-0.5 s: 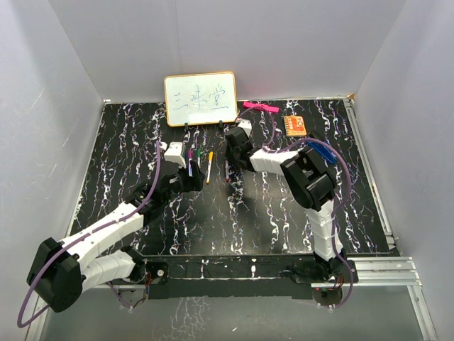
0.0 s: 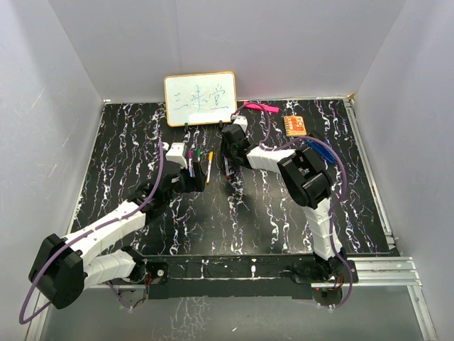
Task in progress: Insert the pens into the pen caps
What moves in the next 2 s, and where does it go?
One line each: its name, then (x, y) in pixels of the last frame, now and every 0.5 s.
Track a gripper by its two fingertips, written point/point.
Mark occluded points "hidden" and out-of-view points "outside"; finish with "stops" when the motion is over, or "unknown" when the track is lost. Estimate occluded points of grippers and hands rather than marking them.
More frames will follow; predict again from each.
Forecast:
robot's left gripper: (188, 175)/(206, 176) (178, 175)/(201, 174) (148, 178)/(170, 169) (131, 177)/(154, 164) unknown
robot's right gripper: (223, 148)/(228, 149) (240, 137)/(249, 138) (305, 145)/(318, 152) (315, 149)/(335, 163) unknown

